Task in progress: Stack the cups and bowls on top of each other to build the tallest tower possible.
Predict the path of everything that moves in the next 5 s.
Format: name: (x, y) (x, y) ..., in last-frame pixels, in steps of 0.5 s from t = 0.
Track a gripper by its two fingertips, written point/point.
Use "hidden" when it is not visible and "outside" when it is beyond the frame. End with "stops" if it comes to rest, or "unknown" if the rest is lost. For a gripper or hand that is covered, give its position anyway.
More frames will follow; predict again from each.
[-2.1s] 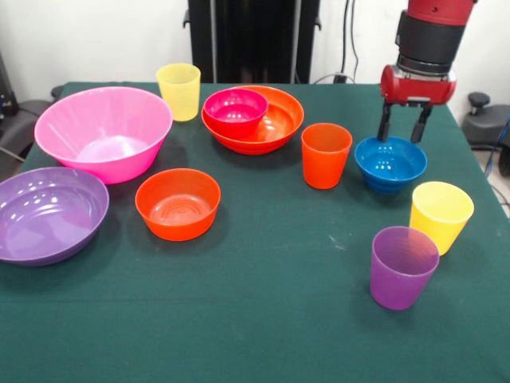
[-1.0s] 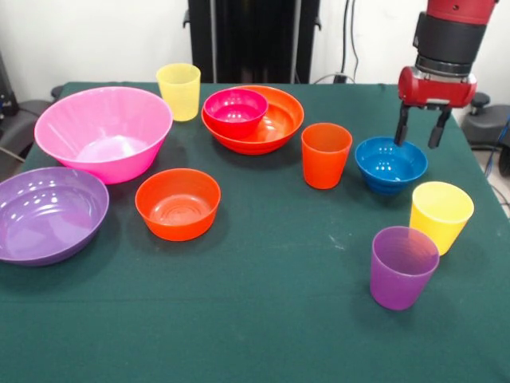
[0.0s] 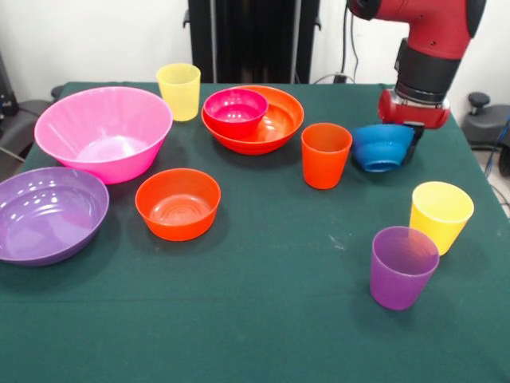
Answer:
small blue bowl: (382, 147) (375, 149) (379, 153) (382, 107) (355, 57) (277, 46) (201, 53) (201, 63) (201, 70) (204, 81) (214, 93)
orange cup: (325, 155) (324, 155) (297, 168) (281, 197) (289, 207) (290, 207) (287, 203) stops
gripper: (405, 163)/(382, 161) (394, 162)/(390, 162) (402, 155)/(402, 155) (409, 109)/(409, 109) (383, 61)/(383, 61) (303, 56)/(303, 56) (239, 64)/(239, 64) (242, 73)/(242, 73) (245, 78)/(245, 78) (236, 86)/(236, 86) (249, 98)/(249, 98)

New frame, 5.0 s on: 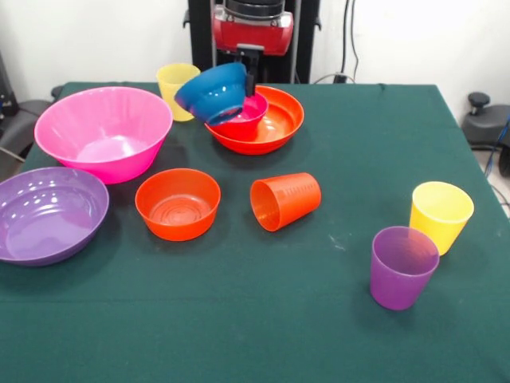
small blue bowl: (213, 93) (227, 96) (234, 80) (234, 67) (229, 67) (229, 71) (229, 79) (228, 83) (226, 82) (224, 81) (220, 77)
small magenta bowl: (235, 113) (235, 113) (235, 113) (235, 113) (235, 113) (235, 113) (237, 103) (235, 95) (234, 93) (235, 97) (239, 102)
wide shallow orange bowl: (253, 120) (253, 120) (253, 120) (253, 120) (253, 120) (253, 120) (245, 113) (242, 97) (241, 93) (245, 101) (255, 106)
gripper: (247, 96)/(247, 96) (259, 98)/(259, 98) (264, 80)/(264, 80) (263, 68)/(263, 68) (258, 69)/(258, 69) (258, 73)/(258, 73) (256, 80)/(256, 80) (254, 82)/(254, 82) (253, 82)/(253, 82) (251, 81)/(251, 81) (247, 79)/(247, 79)

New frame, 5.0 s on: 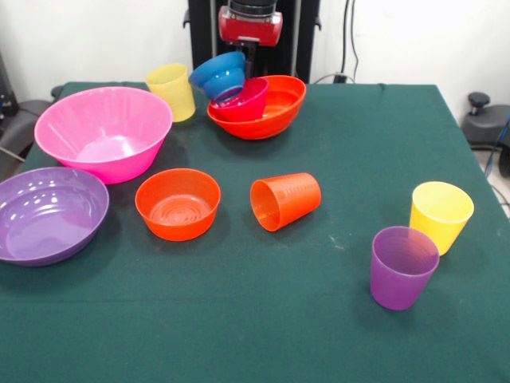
small blue bowl: (219, 77) (224, 74) (234, 75) (242, 76) (247, 90) (249, 97) stops
gripper: (246, 78)/(246, 78) (251, 76)/(251, 76) (268, 78)/(268, 78) (269, 78)/(269, 78) (281, 79)/(258, 77) (281, 79)/(258, 77) (279, 77)/(256, 75) (277, 75)/(253, 73) (279, 75)/(256, 73) (275, 57)/(251, 53) (272, 42)/(248, 38)

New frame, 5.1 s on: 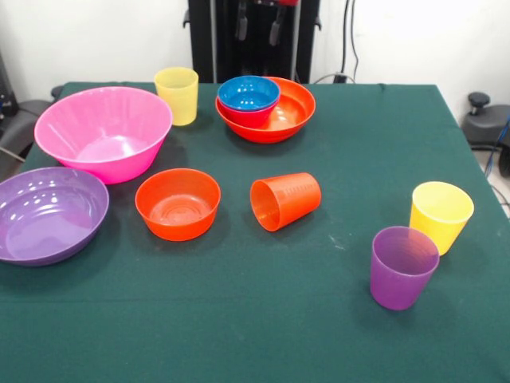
gripper: (272, 45)/(248, 41) (278, 66)/(256, 65) (274, 61)/(252, 61) (271, 54)/(251, 53) (283, 61)/(264, 62) (282, 72)/(263, 73) (281, 78)/(262, 78) (286, 80)/(267, 81) (291, 82)/(272, 83) (291, 85)/(271, 87) (282, 91)/(261, 91)

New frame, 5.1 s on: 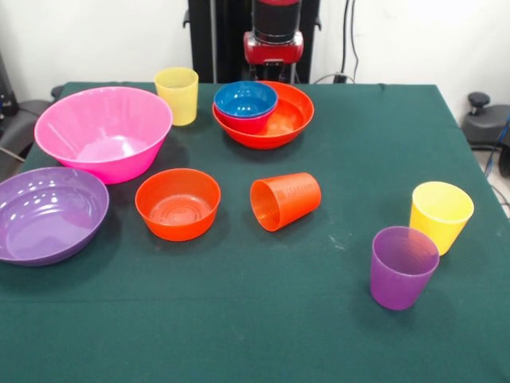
small blue bowl: (245, 103) (245, 109) (246, 116) (241, 122) (233, 130) (226, 136) (218, 139) (234, 137) (253, 132) (244, 128) (230, 133)
small magenta bowl: (245, 110) (245, 117) (246, 124) (241, 130) (233, 138) (226, 143) (219, 144) (232, 141) (249, 136) (242, 134) (230, 141)
wide shallow orange bowl: (263, 114) (264, 120) (263, 130) (255, 139) (247, 148) (241, 152) (237, 151) (240, 153) (245, 154) stops
small orange bowl: (178, 204) (178, 204) (178, 204) (178, 204) (178, 204) (175, 206) (169, 212) (166, 214) stops
gripper: (281, 91)/(260, 92) (279, 94)/(258, 94) (291, 101)/(270, 101) (296, 113)/(274, 113) (291, 129)/(269, 130) (276, 131)/(254, 131) (271, 122)/(247, 121) (272, 99)/(246, 98) (284, 115)/(261, 115) (288, 112)/(265, 112) (286, 87)/(260, 85)

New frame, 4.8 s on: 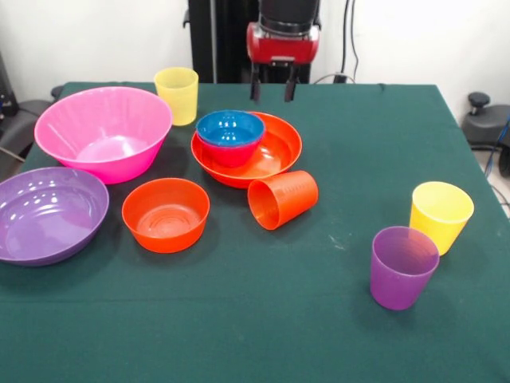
gripper: (287, 102)/(262, 101) (286, 66)/(258, 63) (288, 48)/(259, 44) (281, 59)/(248, 56) (281, 81)/(245, 78) (269, 98)/(232, 96) (228, 109)/(191, 106) (212, 119)/(174, 116) (224, 123)/(186, 121) (225, 124)/(187, 122) (231, 120)/(193, 119)

